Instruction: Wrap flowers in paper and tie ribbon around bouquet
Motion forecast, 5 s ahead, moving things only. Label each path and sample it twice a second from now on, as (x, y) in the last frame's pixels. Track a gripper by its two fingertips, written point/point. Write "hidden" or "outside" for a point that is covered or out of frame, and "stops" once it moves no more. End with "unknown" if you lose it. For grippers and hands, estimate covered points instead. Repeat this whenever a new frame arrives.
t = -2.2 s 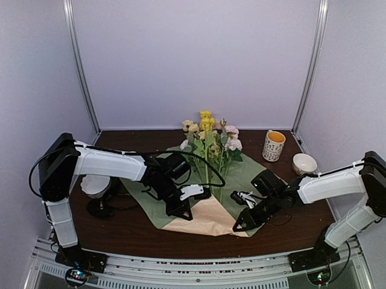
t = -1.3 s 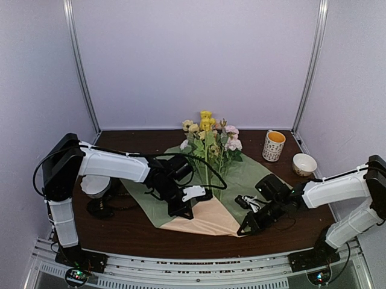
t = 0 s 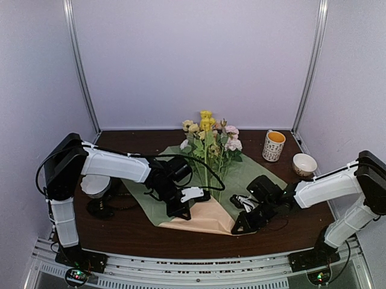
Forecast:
robot's left gripper: (189, 218)/(189, 218) (188, 218)/(188, 219) (183, 212)/(186, 218) (190, 215)/(191, 221) (180, 220)/(181, 225) (178, 208)/(180, 214) (195, 223)/(196, 228) (185, 225)/(185, 230) (182, 224)/(183, 229) (178, 227)/(180, 231) (177, 227)/(179, 231)
robot's right gripper: (232, 233)/(234, 233) (240, 230)/(241, 230) (224, 233)/(225, 233) (224, 232)/(225, 232) (224, 232)/(225, 232) (225, 231)/(226, 231) (224, 229)/(225, 229) (217, 230)/(219, 230) (207, 233)/(208, 233) (227, 235)/(227, 235) (249, 232)/(250, 232)

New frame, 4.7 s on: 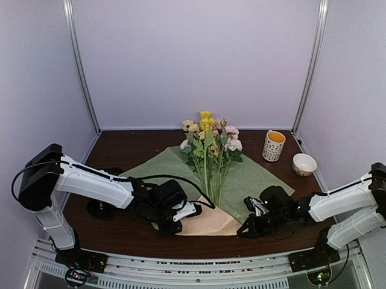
robot's left gripper: (178, 227)/(180, 231) (177, 227)/(179, 232) (175, 227)/(177, 231) (164, 223)/(169, 231) (138, 213)/(148, 215) (146, 210)/(155, 208) (140, 204)/(148, 202) (142, 204)/(149, 200) (149, 206)/(151, 204) (148, 201)/(149, 201) (154, 194)/(154, 194)
robot's right gripper: (238, 233)/(238, 233) (239, 215)/(240, 215) (199, 220)/(200, 220) (201, 225)/(201, 225) stops

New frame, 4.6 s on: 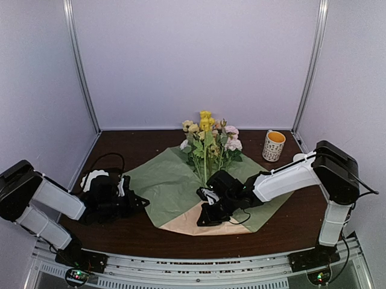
green and peach wrapping paper: (204, 190) (212, 189) (220, 187) (228, 185) stops
robot's left gripper: (148, 202)/(148, 202) (156, 190)/(156, 190) (176, 176)/(176, 176) (200, 176)/(200, 176) (204, 181)/(205, 181) (215, 183)/(216, 184) (215, 188)/(216, 188) (216, 187)/(217, 187) (217, 187)/(217, 187) (217, 179)/(223, 184) (203, 203)/(209, 215)
robot's right gripper: (198, 225)/(198, 225) (198, 225)/(198, 225) (197, 224)/(197, 224) (198, 222)/(198, 222) (213, 217)/(213, 217) (212, 214)/(213, 214) (227, 182)/(230, 184) (224, 144)/(229, 148) (221, 149)/(224, 151) (226, 147)/(226, 147) (224, 148)/(224, 148)

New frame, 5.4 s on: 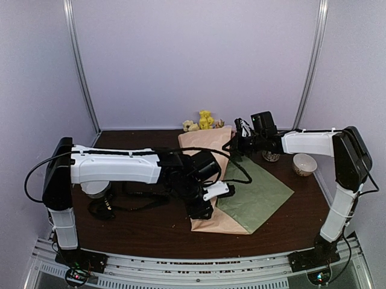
robot's left gripper: (205, 207)/(209, 218) (214, 218)/(215, 225) (220, 222)/(220, 232) (212, 206)/(213, 211) (220, 223)/(220, 229) (219, 224)/(219, 229) (219, 224)/(219, 230) (218, 226)/(218, 232) (218, 228)/(218, 234) (216, 210)/(217, 215) (195, 162)/(198, 165)
robot's right gripper: (224, 148)/(224, 148) (224, 148)/(224, 148) (223, 151)/(223, 151) (223, 151)/(223, 151) (222, 153)/(222, 153) (223, 162)/(229, 165) (219, 192)/(225, 195) (222, 202)/(224, 203) (223, 203)/(223, 203) (221, 184)/(221, 184) (226, 209)/(226, 209)

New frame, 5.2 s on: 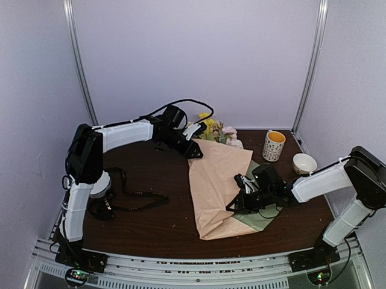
robot's left gripper: (198, 155)/(202, 157) (179, 165)/(185, 167) (194, 168)/(198, 173) (214, 220)/(214, 226) (219, 225)/(219, 232) stops
robot's right gripper: (227, 209)/(227, 209) (228, 210)/(228, 210) (226, 208)/(226, 208) (225, 206)/(225, 206) (230, 200)/(236, 201) (280, 188)/(291, 191) (281, 203)/(291, 208) (260, 228)/(269, 235) (252, 230)/(258, 237) (255, 231)/(255, 231) (250, 225)/(250, 225)

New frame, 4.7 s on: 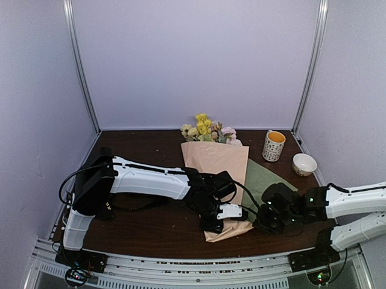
green and peach wrapping paper: (232, 188) (227, 182) (217, 184) (213, 184) (212, 183) (211, 183) (209, 182) stops
robot's left gripper: (220, 225)/(219, 234) (219, 225)/(220, 232) (218, 225)/(218, 232) (214, 225)/(214, 234) (204, 221)/(204, 230) (193, 219)/(193, 228) (186, 216)/(186, 223) (191, 216)/(191, 220) (181, 196)/(185, 201) (185, 201)/(189, 207) (187, 205)/(191, 210)
robot's right gripper: (254, 225)/(254, 225) (249, 224)/(249, 224) (239, 226)/(239, 226) (224, 233)/(224, 233) (216, 233)/(216, 233) (210, 231)/(210, 231) (207, 229)/(207, 229) (206, 224)/(206, 224) (217, 236)/(217, 236) (213, 231)/(213, 231) (203, 227)/(203, 227)

